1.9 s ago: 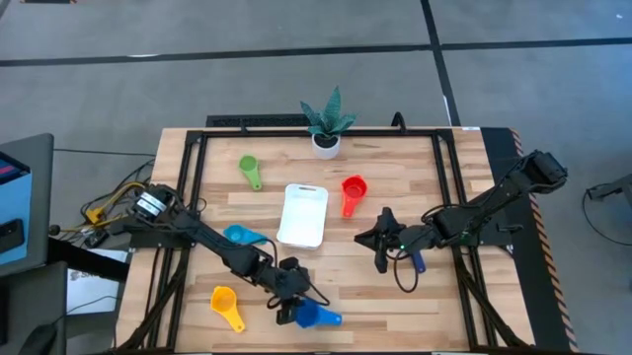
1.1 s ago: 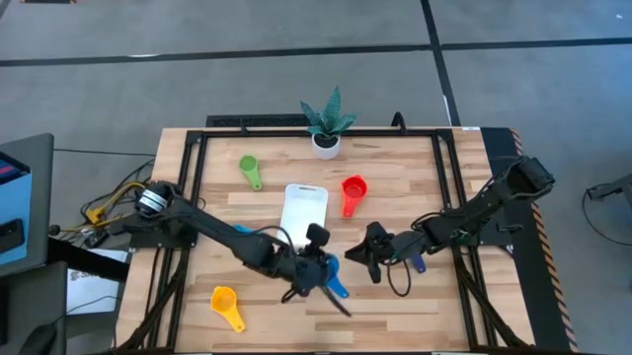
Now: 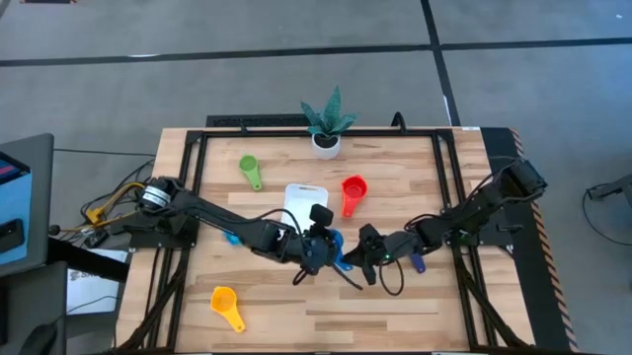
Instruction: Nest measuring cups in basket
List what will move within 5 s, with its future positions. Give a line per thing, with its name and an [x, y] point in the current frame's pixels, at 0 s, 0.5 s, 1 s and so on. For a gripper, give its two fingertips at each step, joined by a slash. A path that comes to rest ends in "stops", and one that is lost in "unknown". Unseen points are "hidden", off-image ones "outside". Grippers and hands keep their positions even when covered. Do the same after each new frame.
blue measuring cup: [336, 248] [348, 216] [356, 194] [357, 190] [355, 191] [352, 193] stops
robot's left gripper: [337, 232]/[337, 232] [329, 204]/[330, 215] [308, 192]/[312, 207] [307, 192]/[310, 206] [307, 192]/[310, 206] [305, 191]/[308, 205] [290, 185]/[294, 199] [259, 170]/[268, 183] [232, 150]/[245, 156] [238, 152]/[250, 156] [237, 172]/[248, 177]
robot's right gripper: [340, 260]/[340, 259] [345, 232]/[345, 232] [356, 206]/[356, 206] [357, 199]/[357, 199] [357, 199]/[359, 199] [352, 210]/[354, 209] [357, 218]/[359, 217] [348, 224]/[350, 223] [346, 218]/[347, 216] [348, 199]/[349, 196] [349, 192]/[350, 190]

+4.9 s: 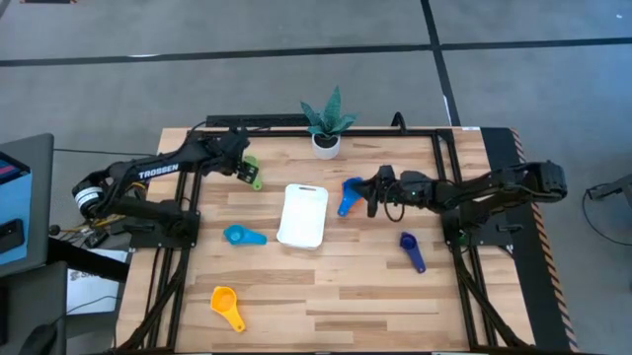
yellow measuring cup: [227, 307] [227, 307] [227, 307] [227, 307] [227, 307] [227, 307] [227, 307] [227, 308] [254, 285] [280, 262] [307, 240]
robot's left gripper: [234, 164]/[246, 169] [240, 174]/[251, 181] [241, 154]/[248, 157] [241, 170]/[246, 173] [240, 202]/[244, 207] [233, 254]/[235, 262] [226, 283]/[226, 291] [224, 288]/[224, 289] [257, 265]/[257, 266] [293, 233]/[293, 234] [298, 223]/[298, 224]
robot's right gripper: [350, 188]/[351, 185] [349, 195]/[350, 193] [348, 174]/[349, 171] [348, 175]/[349, 172] [345, 185]/[345, 182] [347, 212]/[348, 209] [350, 218]/[351, 215] [350, 213]/[351, 210] [342, 229]/[343, 226] [331, 256]/[332, 245] [325, 253]/[325, 245]

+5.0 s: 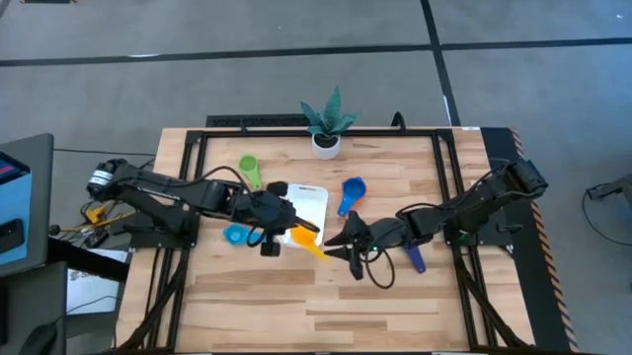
yellow measuring cup: [307, 240] [314, 236] [330, 218] [353, 192] [356, 189] [353, 193] stops
robot's left gripper: [298, 223]/[298, 224] [306, 220]/[305, 220] [304, 202]/[304, 208] [298, 185]/[299, 195] [297, 179]/[298, 190] [296, 179]/[298, 189] [284, 175]/[286, 184] [244, 152]/[251, 157] [238, 155]/[245, 159] [242, 163]/[243, 164] [247, 153]/[247, 153]
robot's right gripper: [325, 253]/[325, 245] [323, 247]/[323, 241] [331, 230]/[331, 230] [359, 198]/[359, 198] [359, 198]/[359, 198] [350, 198]/[351, 199] [348, 208]/[351, 207] [356, 205]/[359, 203] stops

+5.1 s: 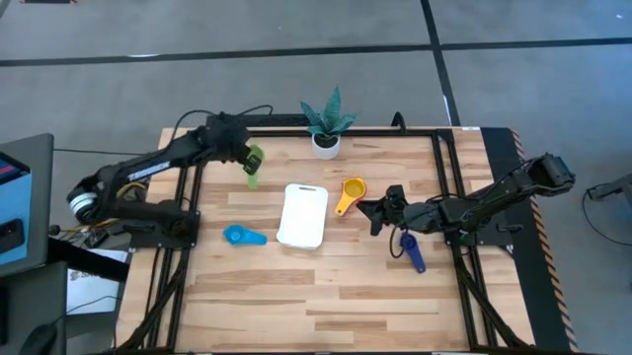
green measuring cup: [254, 164] [280, 172] [305, 180] [327, 186] [334, 181] [337, 179] [337, 175] [338, 175] [347, 178] [351, 188] [350, 193]
robot's left gripper: [250, 150]/[250, 150] [274, 163]/[275, 163] [305, 173]/[305, 173] [327, 169]/[327, 169] [332, 165]/[332, 165] [331, 163]/[332, 163] [332, 160]/[332, 160] [333, 161]/[334, 161] [324, 167]/[328, 174] [311, 176]/[315, 182] [305, 178]/[309, 185]
robot's right gripper: [356, 206]/[359, 203] [351, 216]/[353, 209] [350, 217]/[353, 210] [349, 209]/[352, 202] [346, 202]/[350, 194] [344, 199]/[347, 192] [343, 199]/[345, 192] [344, 196]/[344, 195] [352, 199]/[352, 199] [355, 205]/[355, 205] [348, 208]/[348, 208]

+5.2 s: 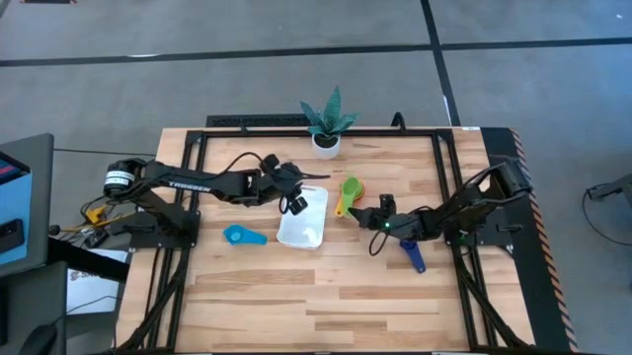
turquoise measuring cup: [243, 236] [243, 236] [243, 236] [243, 236] [243, 236] [243, 236] [243, 236] [250, 240] [268, 251] [284, 250] [299, 241]
robot's left gripper: [299, 175]/[303, 182] [298, 174]/[303, 181] [299, 175]/[303, 181] [284, 189]/[288, 196] [242, 205]/[248, 210] [231, 220]/[236, 226] [230, 223]/[234, 229] [229, 226]/[230, 226] [249, 238]/[249, 238] [288, 222]/[288, 222] [306, 220]/[306, 220]
robot's right gripper: [349, 208]/[349, 208] [347, 210]/[349, 210] [343, 220]/[346, 219] [352, 221]/[354, 218] [354, 219]/[356, 216] [355, 220]/[357, 217] [355, 221]/[357, 217] [355, 222]/[357, 218] [349, 228]/[351, 224] [320, 249]/[321, 240] [317, 247]/[318, 240]

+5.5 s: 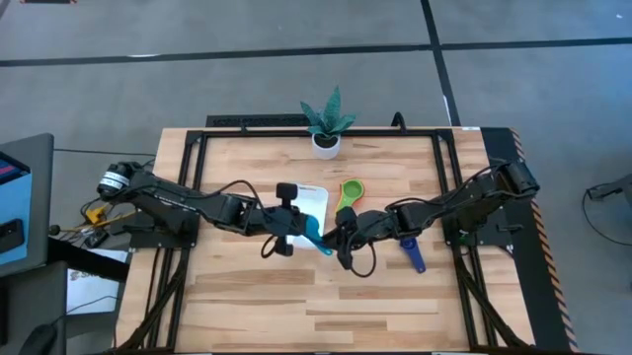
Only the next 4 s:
turquoise measuring cup: [314, 233] [330, 216] [345, 200] [354, 190] [353, 194] stops
robot's left gripper: [309, 216]/[309, 216] [303, 196]/[304, 200] [283, 187]/[287, 198] [280, 189]/[284, 198] [280, 188]/[284, 197] [280, 187]/[284, 196] [279, 189]/[283, 198] [277, 189]/[281, 198] [291, 205]/[294, 214]
robot's right gripper: [320, 245]/[321, 240] [320, 231]/[320, 231] [348, 212]/[349, 212] [357, 201]/[357, 201] [356, 203]/[357, 203] [348, 210]/[349, 211] [348, 212]/[349, 212] [352, 217]/[353, 214] [367, 229]/[369, 227]

